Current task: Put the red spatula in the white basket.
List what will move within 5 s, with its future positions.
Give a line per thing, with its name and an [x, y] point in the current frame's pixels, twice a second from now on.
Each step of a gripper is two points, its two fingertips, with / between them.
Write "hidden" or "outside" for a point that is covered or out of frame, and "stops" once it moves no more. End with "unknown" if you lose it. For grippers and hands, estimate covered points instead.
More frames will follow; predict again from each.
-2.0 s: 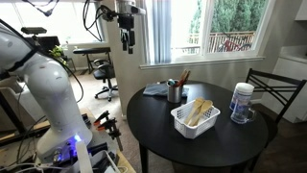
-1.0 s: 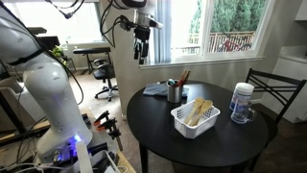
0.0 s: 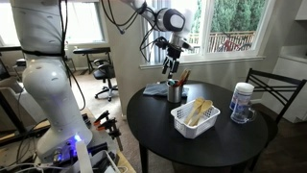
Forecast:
gripper: [169, 79]/[164, 74] [169, 78]/[164, 74] [173, 83]/[168, 80] [179, 97]/[176, 93] [186, 89]/[183, 84] [183, 86]/[179, 80] [183, 86]/[179, 80] [185, 84]/[181, 78] [184, 86]/[179, 79] [182, 85]/[179, 81] [181, 80]/[180, 79]

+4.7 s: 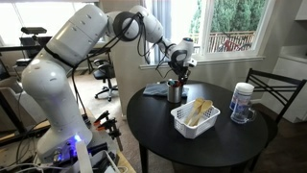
gripper: [181, 83]/[179, 81] [180, 79]/[180, 79] [181, 76]/[180, 76] [181, 66]/[179, 65] [180, 72]/[176, 68] [182, 79]/[176, 73] [183, 83]/[178, 77] [181, 82]/[177, 79] [179, 82]/[178, 81] [178, 73]/[178, 73] [178, 62]/[177, 61]

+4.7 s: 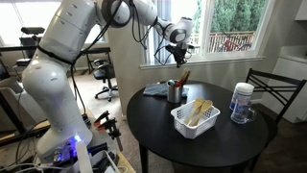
red spatula with clear handle: [176, 89] [176, 89] [176, 89] [176, 89] [176, 89] [176, 89] [177, 87] [179, 77] [180, 66] [178, 58] [179, 56]
gripper: [178, 68]/[178, 68] [178, 62]/[177, 61] [179, 71]/[175, 68] [180, 83]/[174, 78] [181, 86]/[177, 81] [179, 85]/[178, 83] [180, 81]/[180, 81] [183, 69]/[183, 68] [183, 54]/[182, 54] [181, 46]/[180, 46] [183, 43]/[182, 43]

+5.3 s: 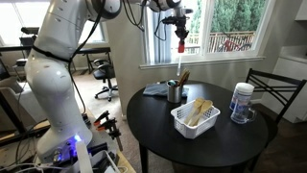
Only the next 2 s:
red spatula with clear handle: [180, 58] [179, 68] [181, 82] [185, 93] [189, 103]
gripper: [183, 45]/[183, 44] [183, 55]/[182, 55] [186, 69]/[186, 69] [192, 79]/[191, 79] [195, 80]/[193, 81]

